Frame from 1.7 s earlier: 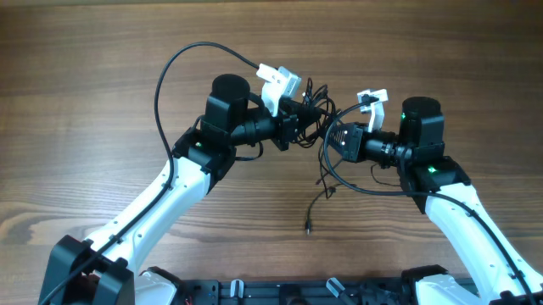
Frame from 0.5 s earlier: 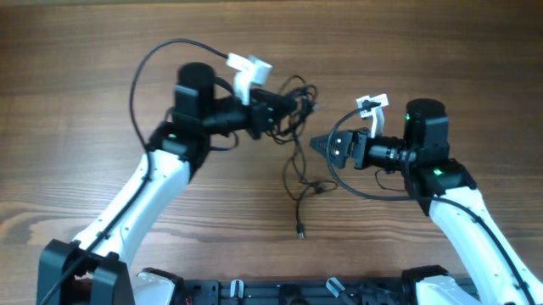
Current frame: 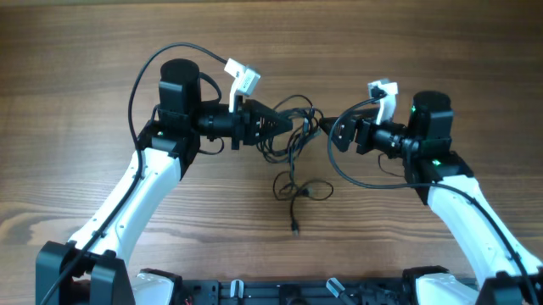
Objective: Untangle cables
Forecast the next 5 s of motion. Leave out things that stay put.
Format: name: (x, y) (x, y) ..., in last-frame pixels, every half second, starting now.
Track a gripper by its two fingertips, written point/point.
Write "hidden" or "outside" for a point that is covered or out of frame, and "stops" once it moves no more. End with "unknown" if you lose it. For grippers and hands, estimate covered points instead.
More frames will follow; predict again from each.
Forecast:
thin black cable: (288, 132) (281, 132) (287, 138) (291, 139) (295, 136) (304, 137) (304, 134) (305, 130) (307, 128) (312, 134) (302, 126)
black USB cable: (292, 149) (285, 152) (289, 157) (293, 158) (298, 153) (305, 154) (307, 149) (308, 145) (312, 139) (326, 132) (319, 125)
long black cable: (294, 165) (288, 169) (292, 173) (293, 174) (300, 171) (311, 174) (311, 170) (311, 166) (316, 158) (339, 137) (342, 128)
robot's left gripper: (291, 125)/(291, 125) (280, 121)/(280, 121) (295, 133)/(295, 133) (302, 137)/(302, 137) (305, 127)/(305, 128) (305, 137)/(305, 137) (297, 119)/(297, 119) (306, 125)/(306, 125) (315, 128)/(315, 128) (317, 125)/(317, 125) (305, 120)/(305, 121)
robot's right gripper: (320, 122)/(342, 113) (316, 141)/(326, 121) (317, 129)/(328, 109) (306, 127)/(320, 111) (327, 102)/(328, 101) (397, 92)/(414, 98) (330, 126)/(343, 111) (316, 103)/(338, 93) (321, 94)/(346, 91) (367, 85)/(393, 93) (414, 94)/(441, 114)

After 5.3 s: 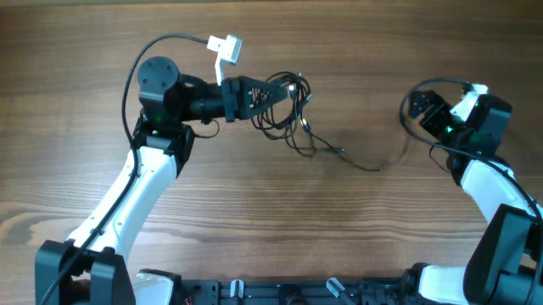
thin black cable: (283, 108) (281, 130) (304, 158) (306, 156) (314, 131) (319, 109) (318, 114) (316, 114) (312, 122) (312, 130) (314, 133)
black USB cable: (294, 122) (292, 137) (311, 161) (312, 160) (316, 148) (318, 136) (316, 139) (315, 138) (313, 144) (313, 149) (314, 153)
long black cable: (327, 134) (318, 146) (333, 164) (333, 163) (336, 152) (336, 143) (335, 145) (334, 144) (332, 149) (331, 153) (332, 155)
robot's left gripper: (286, 92)/(286, 92) (285, 111)/(285, 111) (315, 146)/(315, 146) (322, 146)/(322, 146) (317, 136)/(325, 131) (295, 134)/(321, 119) (290, 118)/(313, 104) (300, 114)/(300, 114) (263, 98)/(263, 98) (262, 140)/(288, 120) (297, 149)/(321, 130)
robot's right gripper: (410, 94)/(434, 114) (340, 131)/(343, 106) (322, 150)/(316, 116) (314, 144)/(312, 135) (326, 96)/(326, 96) (336, 101)/(336, 101) (331, 106)/(331, 106) (330, 108)/(331, 108) (329, 120)/(329, 120) stops

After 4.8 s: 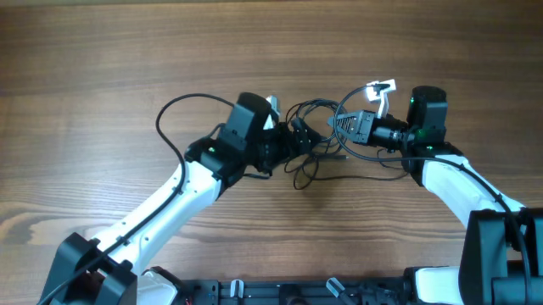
thin black cable: (313, 130) (315, 136) (299, 126) (282, 128) (259, 163) (245, 183) (251, 164) (252, 125) (251, 105) (251, 105) (246, 111)
black USB cable: (313, 149) (316, 158) (304, 150) (289, 148) (266, 169) (252, 182) (254, 170) (257, 138) (258, 120) (258, 120) (253, 127)
long black cable: (332, 153) (333, 158) (324, 151) (313, 151) (297, 169) (287, 178) (285, 163) (285, 139) (285, 127) (285, 127) (281, 130)
robot's left gripper: (291, 152)/(319, 137) (309, 136)/(314, 130) (265, 105)/(265, 105) (277, 109)/(277, 108) (237, 123)/(246, 121) (221, 154)/(245, 144) (220, 167)/(225, 166) (222, 98)/(243, 87) (195, 108)/(223, 96) (211, 113)/(229, 106) (229, 115)/(240, 111)
robot's right gripper: (329, 120)/(329, 120) (326, 125)/(327, 125) (319, 125)/(329, 129) (307, 120)/(326, 119) (349, 121)/(370, 138) (323, 140)/(345, 153) (302, 136)/(324, 139) (302, 129)/(323, 134) (302, 137)/(324, 145) stops

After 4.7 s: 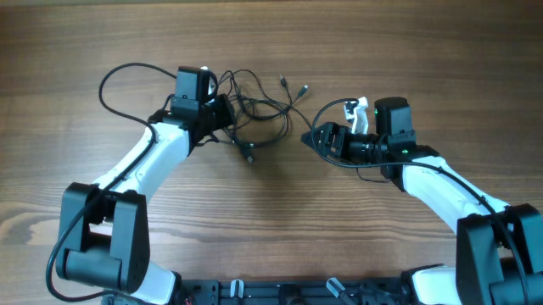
thin black cable: (251, 105) (242, 116) (233, 126) (238, 136) (253, 139) (265, 137) (236, 119) (121, 77) (46, 71) (71, 94) (58, 98)
black USB cable: (258, 120) (249, 131) (241, 141) (252, 150) (269, 152) (280, 153) (295, 146) (309, 133) stops
long black cable: (285, 127) (278, 131) (271, 136) (265, 142) (265, 146) (266, 146) (264, 142) (263, 137) stops
robot's left gripper: (221, 113)/(232, 109) (234, 120)/(236, 119) (227, 78)/(227, 78) (241, 79)/(241, 79) (269, 93)/(269, 93) (275, 85)/(276, 86) (241, 71)/(241, 71) (45, 11)/(45, 11) outside outside (4, 82)/(18, 62)
robot's right gripper: (303, 138)/(325, 147) (303, 139)/(325, 148) (304, 142)/(325, 152) (276, 137)/(284, 125) (270, 98)/(282, 95) (257, 102)/(266, 106) (318, 103)/(334, 122) (378, 115)/(396, 140) (373, 126)/(399, 152) (369, 134)/(397, 157) (367, 135)/(396, 157)

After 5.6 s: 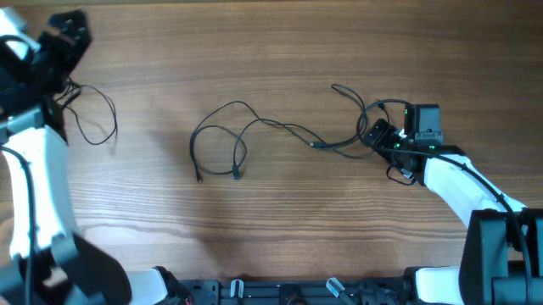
robot's left gripper: (68, 42)/(88, 13) (126, 54)/(154, 33) (133, 114)/(171, 101) (200, 156)/(234, 149) (232, 160)/(264, 147) (233, 169)/(264, 153) (235, 154)/(266, 143) (243, 155)/(280, 150) (289, 132)/(323, 131) (302, 146)/(329, 128) (324, 146)/(336, 119)
robot's right gripper: (367, 134)/(396, 157) (367, 135)/(395, 157) (367, 135)/(395, 157) (367, 135)/(395, 157) (367, 134)/(395, 157) (353, 135)/(376, 161) (359, 128)/(383, 149) (360, 138)/(374, 152) (363, 125)/(387, 147) (368, 131)/(391, 158) (370, 137)/(393, 165)

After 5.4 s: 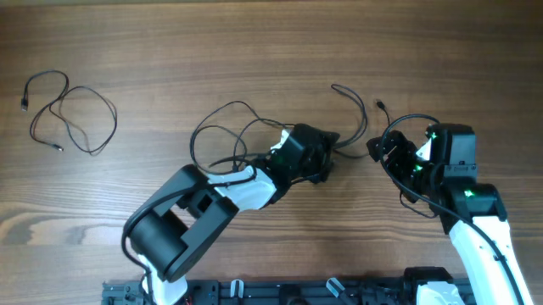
black USB cable: (305, 130) (305, 130) (305, 130) (310, 108) (285, 83) (216, 52) hidden hidden hidden (136, 32) (149, 41)
robot's left gripper: (334, 159)/(340, 135) (331, 155)/(334, 140) (336, 149)/(337, 140) (346, 121)/(346, 121) (313, 60)/(313, 60) outside outside outside outside outside outside

